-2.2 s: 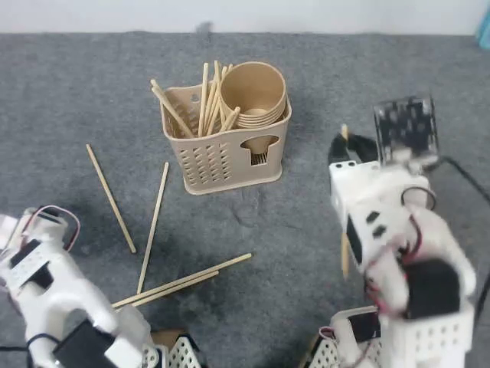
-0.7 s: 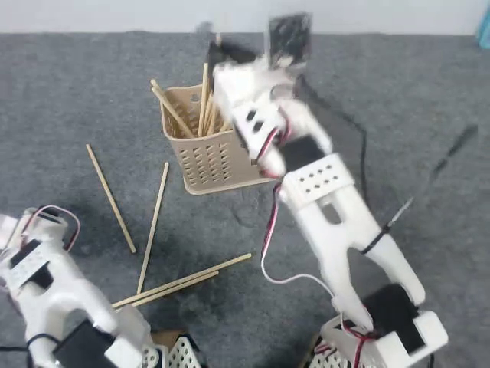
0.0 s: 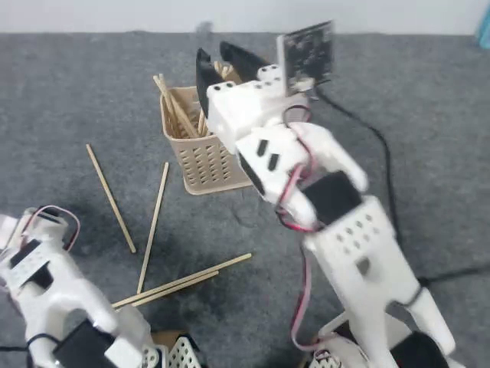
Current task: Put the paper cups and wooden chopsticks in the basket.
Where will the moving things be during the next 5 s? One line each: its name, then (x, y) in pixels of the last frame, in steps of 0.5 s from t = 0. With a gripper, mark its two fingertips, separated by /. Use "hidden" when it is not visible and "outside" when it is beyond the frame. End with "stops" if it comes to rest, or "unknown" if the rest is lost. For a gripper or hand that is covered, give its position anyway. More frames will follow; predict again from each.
wooden chopstick: (111, 199) (111, 199) (111, 199) (111, 199) (111, 199) (114, 198) (119, 200) (113, 211) (107, 222) (95, 209) (54, 113)
wooden chopstick: (153, 228) (153, 228) (153, 228) (153, 228) (153, 228) (157, 226) (167, 222) stops
left gripper: (31, 238)/(37, 235) (31, 238)/(37, 235) (44, 219)/(51, 216) (63, 176)/(74, 170) (72, 157)/(93, 147) (82, 155)/(101, 147) (87, 154)/(94, 150) (77, 157)/(84, 153) (67, 160)/(74, 157) (52, 149)/(59, 144) (9, 64)/(12, 59)
right gripper: (201, 50)/(223, 43) (297, 129)/(320, 127) (327, 205)/(336, 203) (336, 225)/(343, 224) stops

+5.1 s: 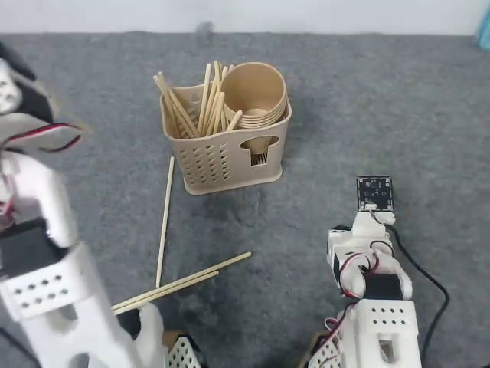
wooden chopstick: (46, 94) (127, 20) (169, 71) (184, 114) stops
wooden chopstick: (165, 222) (165, 222) (165, 222) (165, 222) (165, 222) (165, 222) (165, 222) (165, 222) (165, 222) (165, 222) (118, 229)
left gripper: (0, 48)/(2, 42) (65, 0)/(80, 0) (133, 24)/(142, 23) (153, 78)/(166, 77) (122, 104)/(153, 103) (113, 165)/(139, 163) (134, 189)/(160, 186) (153, 192)/(190, 188) (158, 203)/(194, 203) (163, 197)/(171, 197) (105, 208)/(113, 205)

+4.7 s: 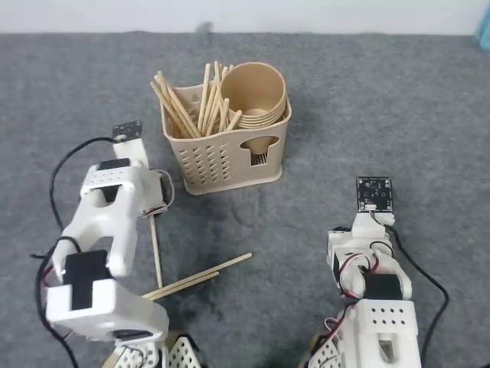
wooden chopstick: (152, 222) (95, 233) hidden hidden hidden (42, 140) (127, 99) (171, 86) (180, 108) (179, 121) (179, 124)
left gripper: (145, 199)/(153, 198) (78, 214)/(86, 210) (19, 222)/(27, 217) (7, 198)/(10, 193) (0, 171)/(0, 165) (44, 136)/(49, 130) (129, 96)/(141, 92) (166, 86)/(176, 82) (169, 101)/(185, 97) (147, 92)/(179, 86) (149, 141)/(180, 143)

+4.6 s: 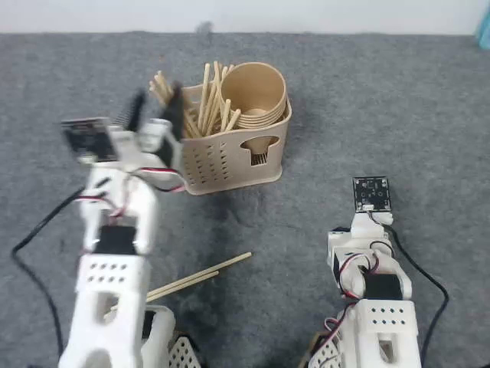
wooden chopstick: (181, 281) (181, 281) (181, 281) (181, 281) (181, 281) (182, 281) (180, 269) (191, 238) (182, 221) (161, 213) (113, 196)
wooden chopstick: (147, 300) (147, 300) (147, 300) (147, 300) (147, 300) (153, 319) stops
left gripper: (142, 90)/(178, 84) (151, 153)/(180, 158) (159, 216)/(182, 231) (185, 255)/(202, 274) (207, 262)/(217, 281) (211, 265)/(216, 272) (210, 249)/(216, 255) (202, 206)/(211, 209) (181, 188)/(191, 189) (150, 188)/(161, 187) (96, 182)/(107, 176)

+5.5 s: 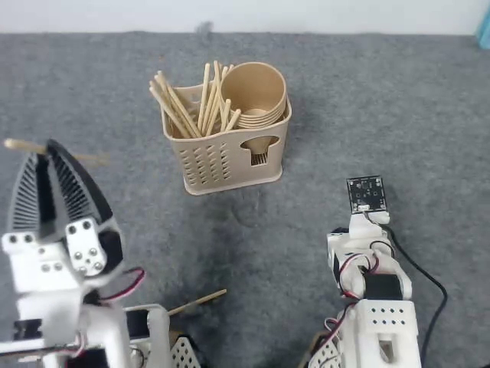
wooden chopstick: (58, 152) (74, 143) (130, 90) (178, 93) (189, 122) (185, 125) (185, 132) (186, 140) stops
left gripper: (36, 151)/(51, 141) (46, 153)/(61, 144) (98, 84)/(113, 80) (162, 72)/(171, 69) (175, 105)/(184, 102) (167, 107)/(176, 105) (166, 109)/(196, 109) (150, 141)/(192, 142) (170, 196)/(205, 207) (212, 249)/(238, 274) (210, 273)/(220, 301)

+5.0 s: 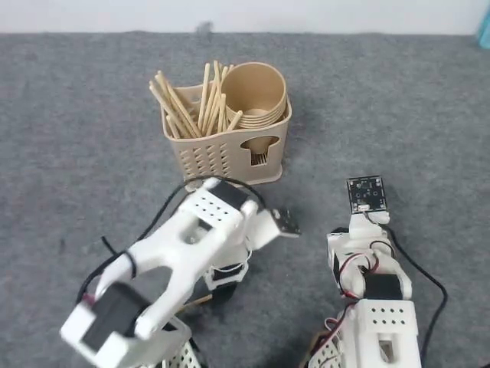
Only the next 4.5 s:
wooden chopstick: (153, 319) (153, 319) hidden hidden hidden (141, 199) (134, 165) (125, 124) (143, 97) (180, 106)
left gripper: (210, 273)/(220, 301) (212, 282)/(221, 319) (216, 293)/(220, 301) (221, 266)/(225, 273) (214, 233)/(220, 239) (158, 179)/(168, 180) (101, 142)/(115, 139) (74, 119)/(89, 116) (99, 71)/(111, 69) (154, 62)/(164, 62)

